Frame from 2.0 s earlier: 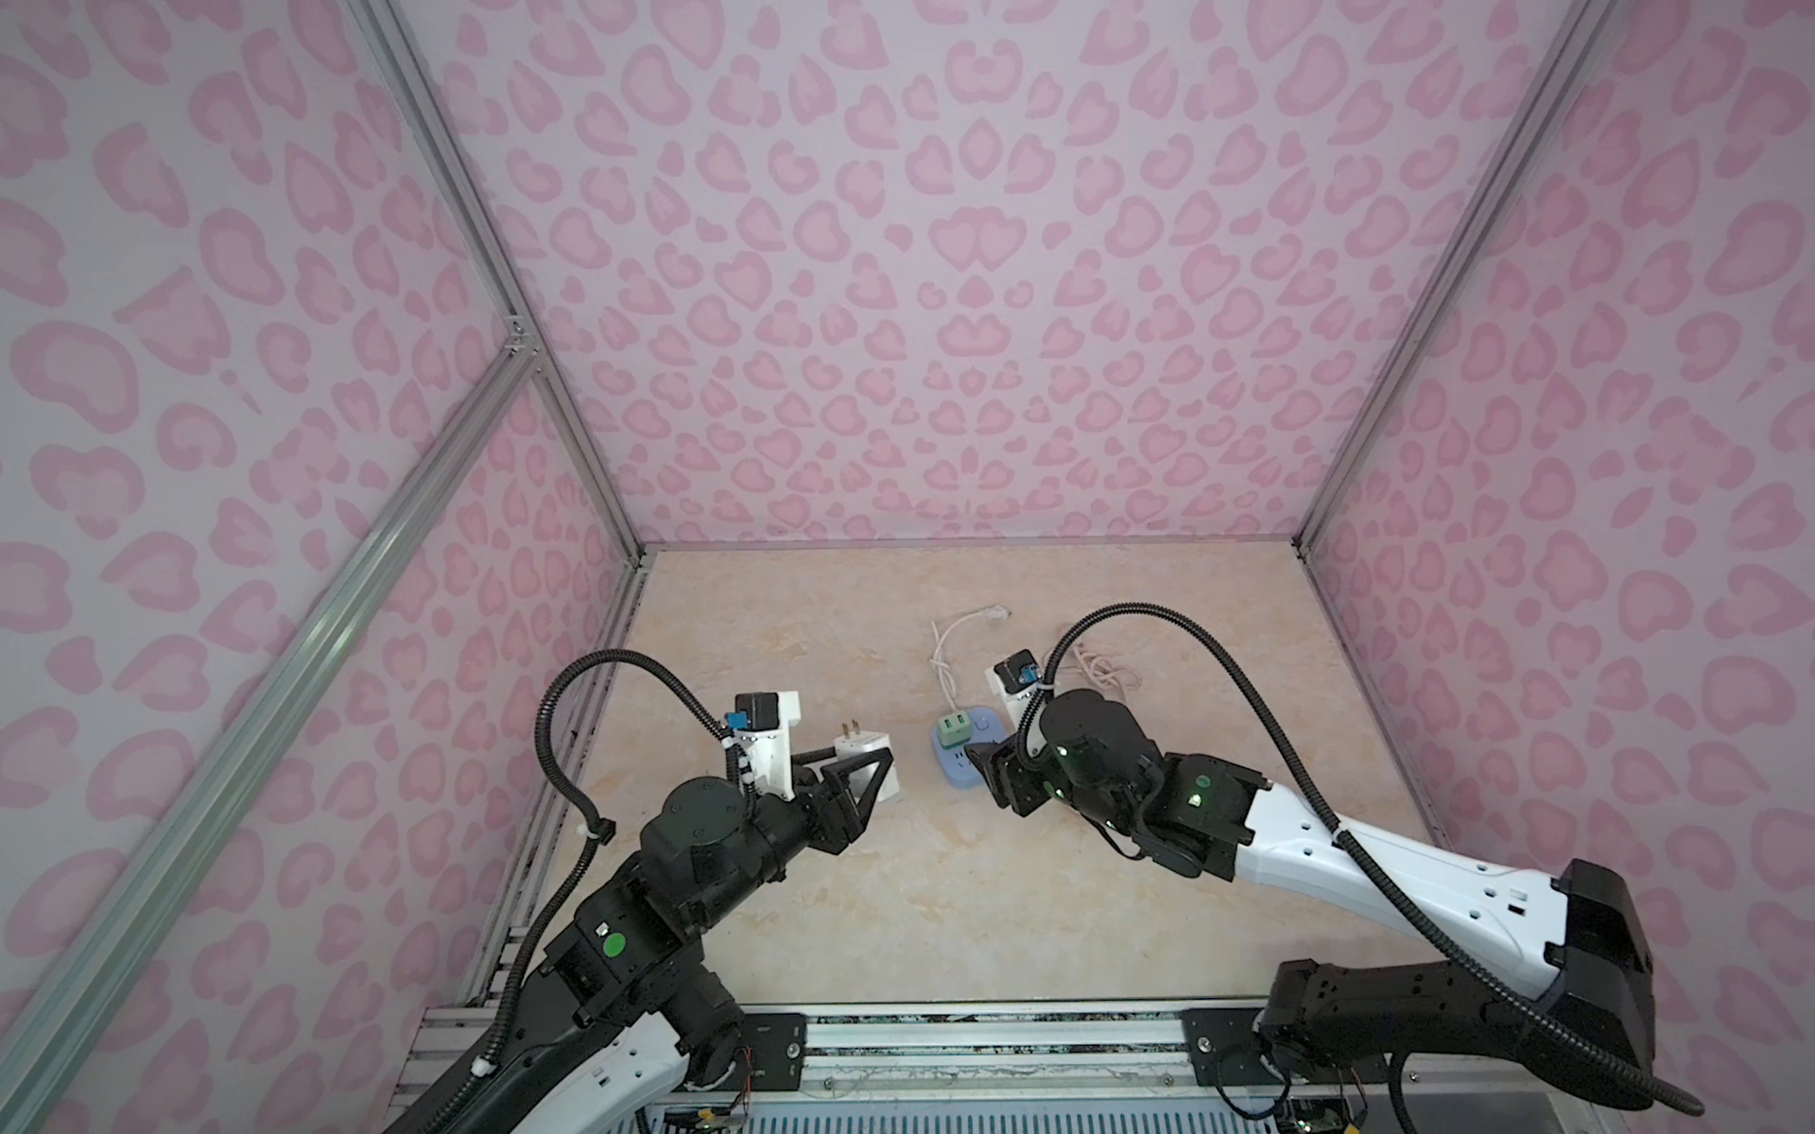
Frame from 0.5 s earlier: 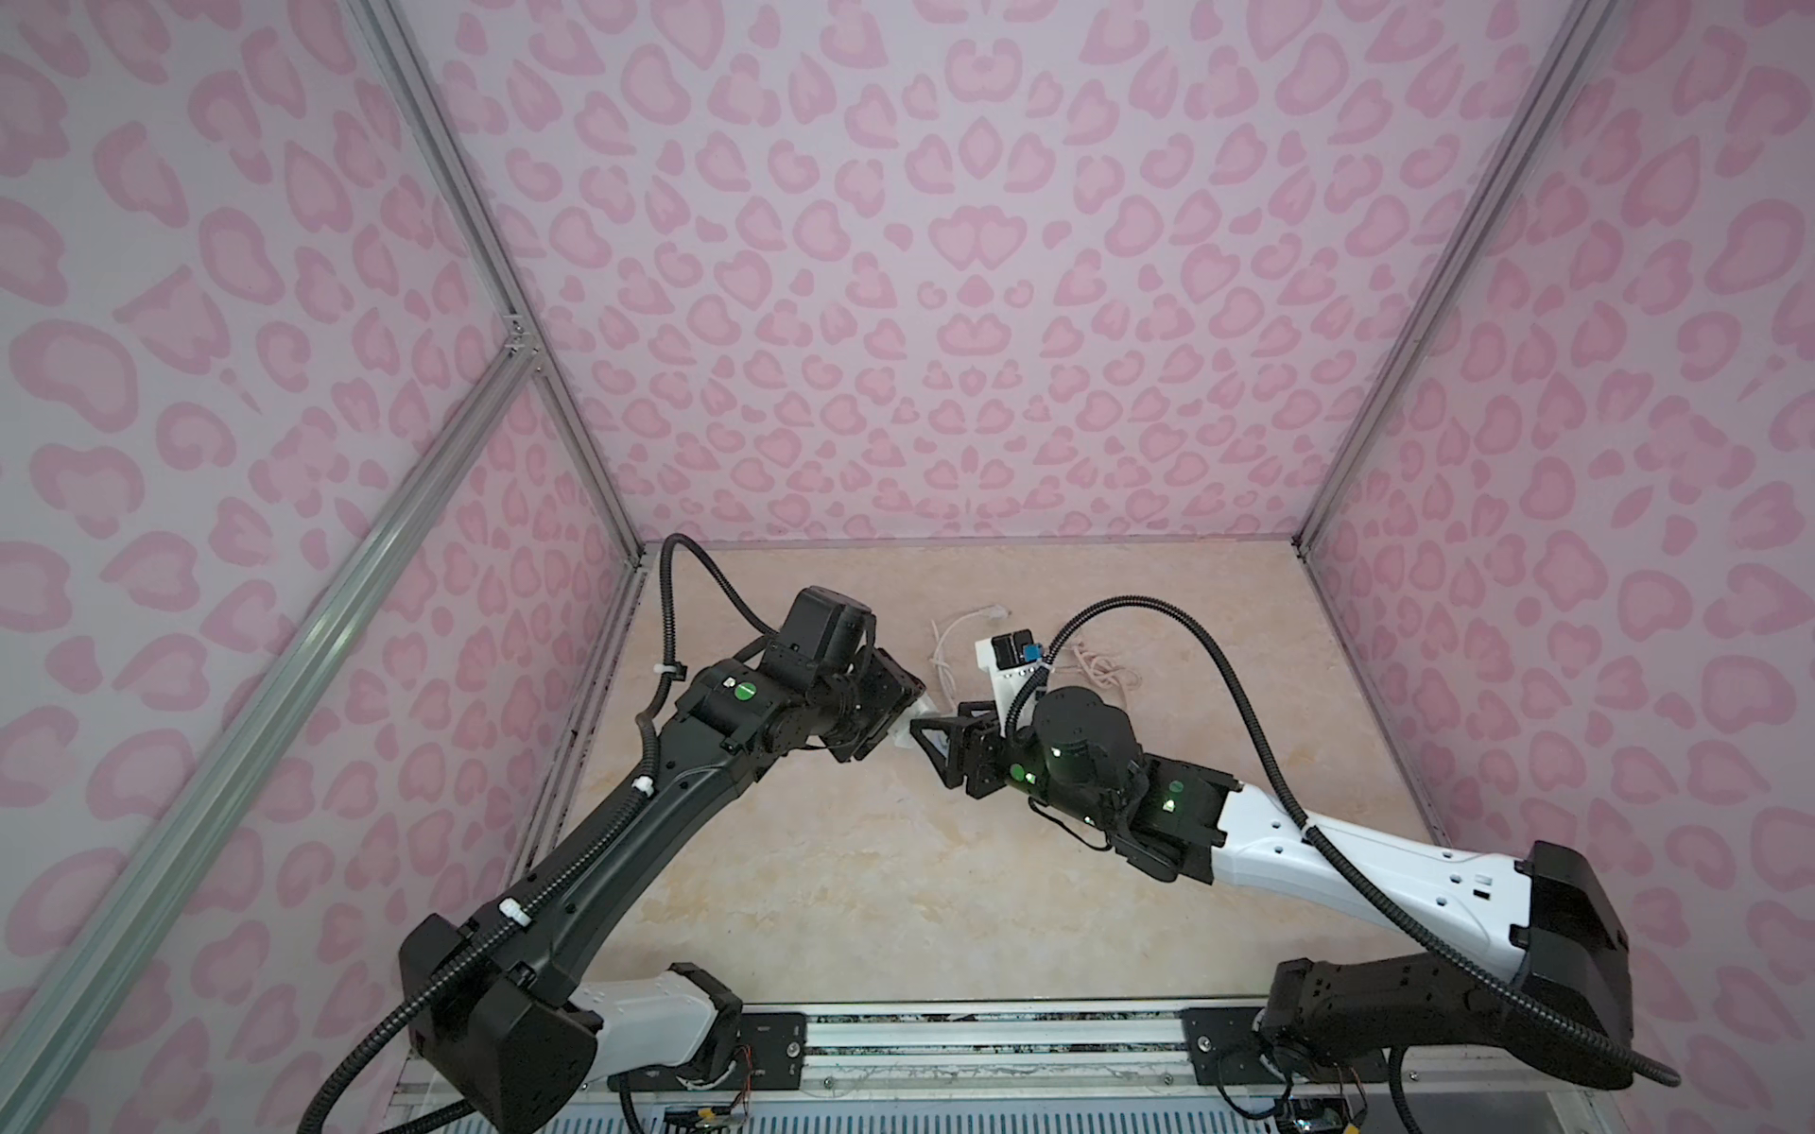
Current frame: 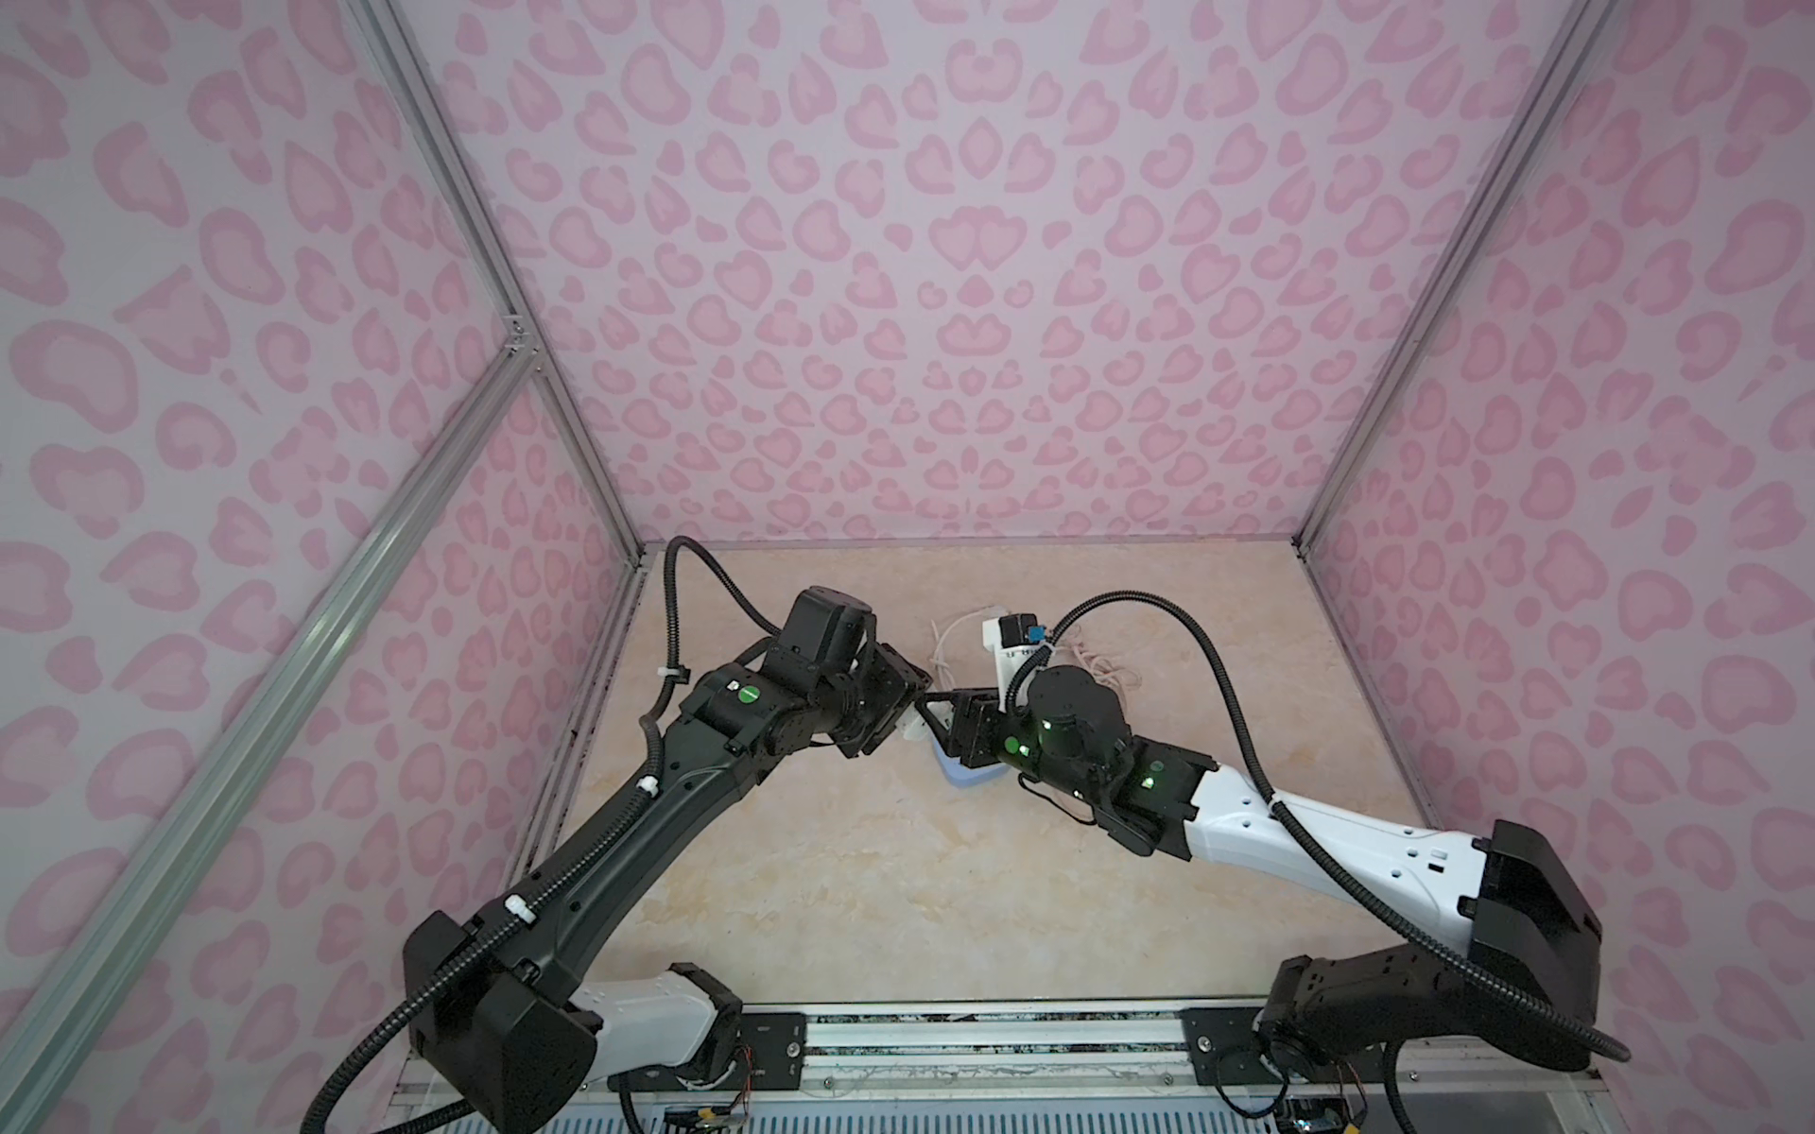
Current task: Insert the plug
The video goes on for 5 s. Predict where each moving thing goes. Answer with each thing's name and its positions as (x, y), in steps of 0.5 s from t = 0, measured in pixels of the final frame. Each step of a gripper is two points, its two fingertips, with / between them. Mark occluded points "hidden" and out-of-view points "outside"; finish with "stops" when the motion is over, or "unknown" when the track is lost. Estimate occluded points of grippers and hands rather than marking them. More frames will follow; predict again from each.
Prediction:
white plug adapter: (916, 717) (922, 717) (944, 689) (959, 654) (927, 663) (923, 666) (918, 664) (911, 679) (907, 703) (908, 719) (911, 736)
robot's left gripper: (903, 715)/(930, 681) (902, 719)/(930, 686) (845, 699)/(897, 666) (884, 690)/(920, 670) (912, 670)/(939, 651) (914, 659)/(932, 646) (920, 658)/(932, 645) (895, 668)/(909, 652) (897, 693)/(912, 676) (897, 700)/(912, 682) (900, 721)/(915, 703)
robot's right gripper: (918, 699)/(949, 696) (907, 707)/(918, 707) (943, 687)/(951, 693) (968, 639)/(963, 651) (938, 658)/(931, 670) (930, 664)/(924, 677) (951, 651)/(931, 687) (976, 668)/(1002, 674) (989, 758)/(1036, 732) (989, 773)/(1035, 740) (984, 798)/(1018, 755)

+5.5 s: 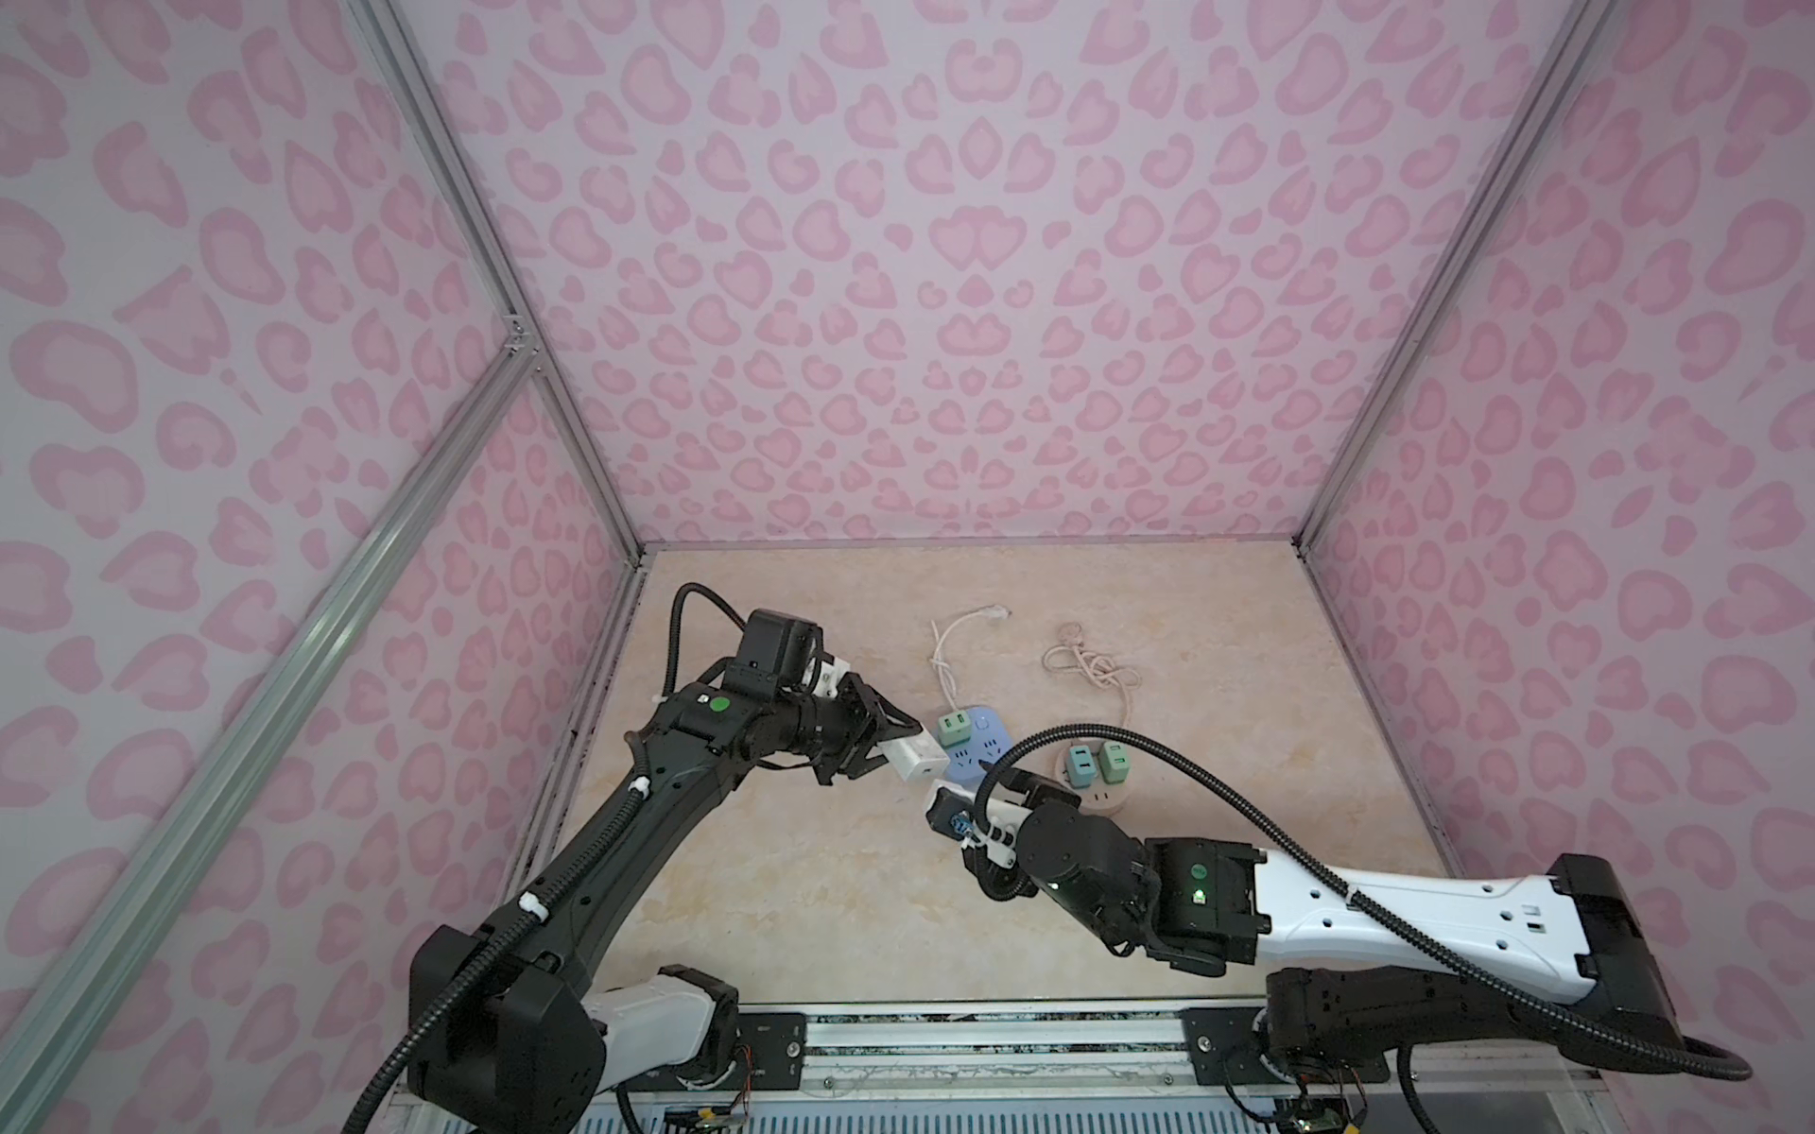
white plug adapter: (913, 754) (927, 754) (942, 754) (953, 754) (955, 752) (982, 731) (1018, 706) hidden hidden hidden hidden
robot's left gripper: (907, 749)/(921, 727) (931, 758)/(945, 735) (949, 754)/(961, 730) (957, 755)/(968, 731) (962, 758)/(972, 733) (922, 757)/(952, 693) (838, 732)/(890, 690) (827, 741)/(884, 709) (839, 753)/(897, 724) stops
robot's right gripper: (958, 814)/(982, 765) (941, 814)/(963, 765) (949, 797)/(970, 755) (959, 780)/(979, 745) (965, 776)/(978, 749) (980, 755)/(994, 734) (1013, 714)/(1031, 705) (1023, 724)/(1042, 717) (1014, 735)/(1033, 728) (994, 732)/(1012, 725) (990, 736)/(1008, 730)

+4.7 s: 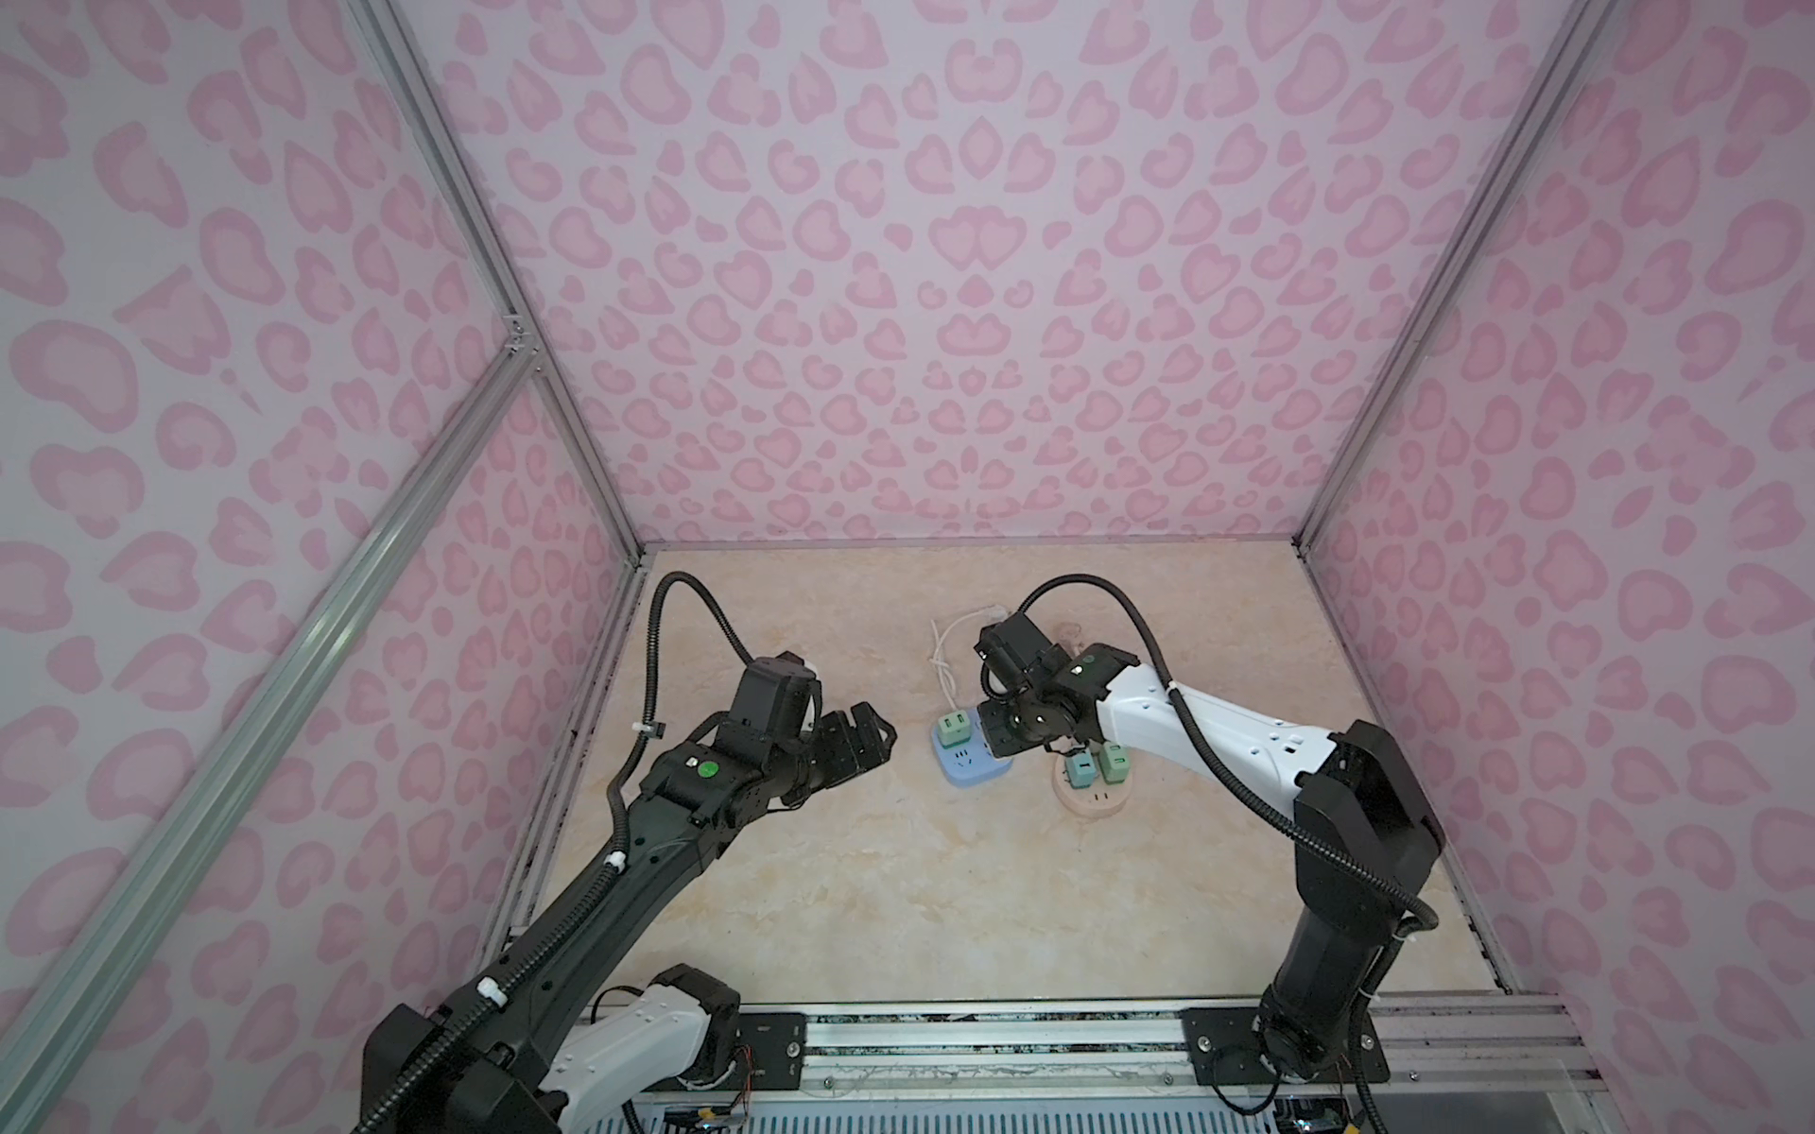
robot's left gripper: (835, 763)/(894, 733) (835, 765)/(894, 736) (832, 767)/(892, 738) (831, 771)/(891, 742) (832, 773)/(893, 743) (835, 775)/(896, 746) (824, 769)/(888, 740) (782, 744)/(851, 718) (775, 725)/(847, 702) (704, 720)/(782, 692) (636, 743)/(707, 706)
robot's right gripper: (993, 732)/(1011, 726) (990, 737)/(1007, 731) (988, 739)/(1006, 732) (986, 746)/(1004, 740) (982, 755)/(1001, 751) (969, 780)/(999, 775) (982, 774)/(1037, 766) (1006, 774)/(1079, 760) (1002, 774)/(1071, 752) stops

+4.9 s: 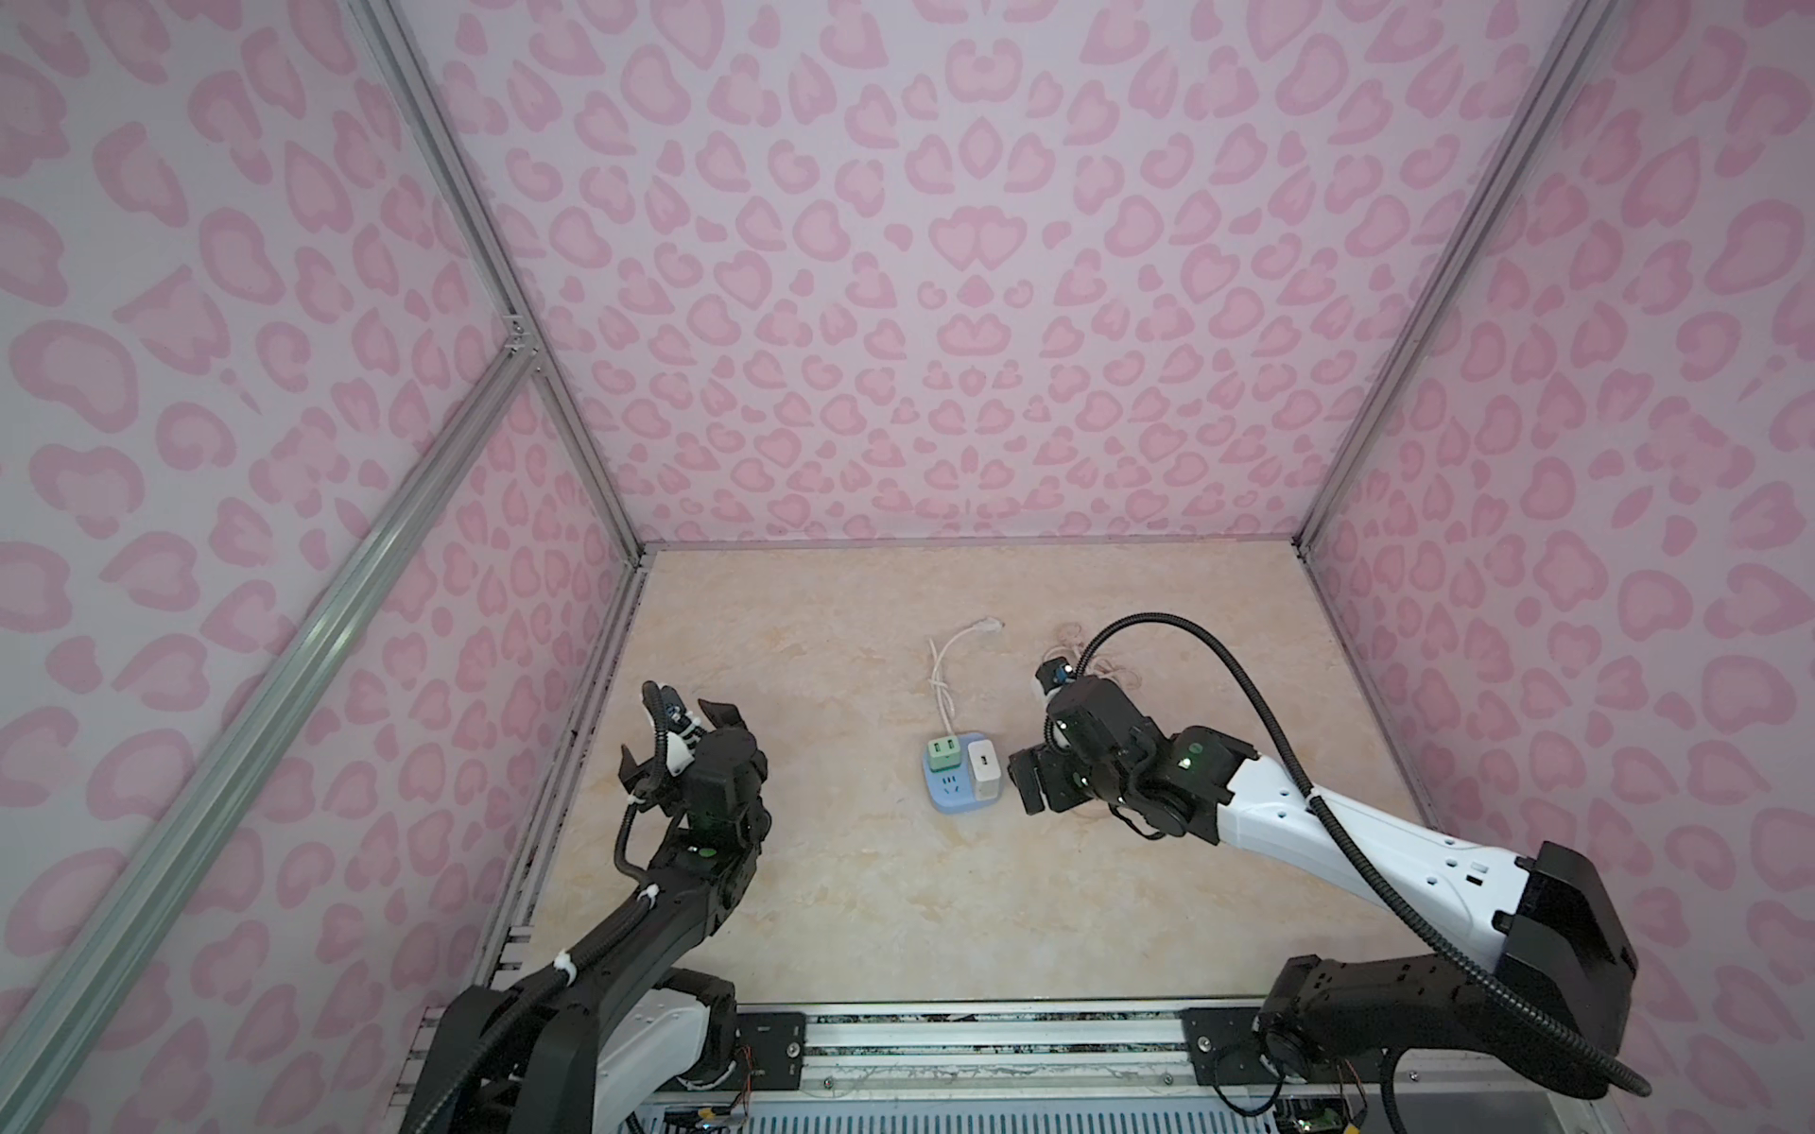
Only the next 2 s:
robot's left gripper: (630, 745)/(702, 704) (649, 725)/(717, 692) (665, 715)/(732, 688) stops
robot's right gripper: (1012, 771)/(1078, 744) (1062, 745)/(1133, 722) (1149, 700)/(1226, 692) (1199, 728)/(1270, 732) (1181, 697)/(1252, 696)

